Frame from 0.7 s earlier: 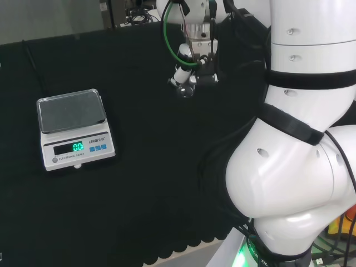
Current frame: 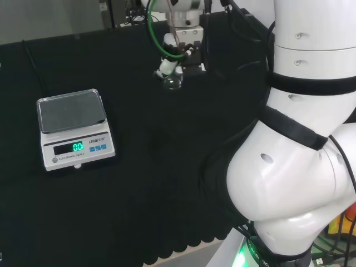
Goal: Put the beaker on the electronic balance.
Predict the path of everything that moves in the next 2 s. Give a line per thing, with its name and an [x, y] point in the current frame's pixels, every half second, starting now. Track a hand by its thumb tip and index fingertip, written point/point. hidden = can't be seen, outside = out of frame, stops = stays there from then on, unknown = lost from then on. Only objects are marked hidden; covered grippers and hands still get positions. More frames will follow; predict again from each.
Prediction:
small clear glass beaker: [172, 81] [128, 87] [95, 95] [78, 102] [74, 108]
white robot hand: [160, 77]/[180, 75] [114, 85]/[138, 80] [81, 95]/[106, 87] [64, 104]/[90, 94] [59, 110]/[85, 98]

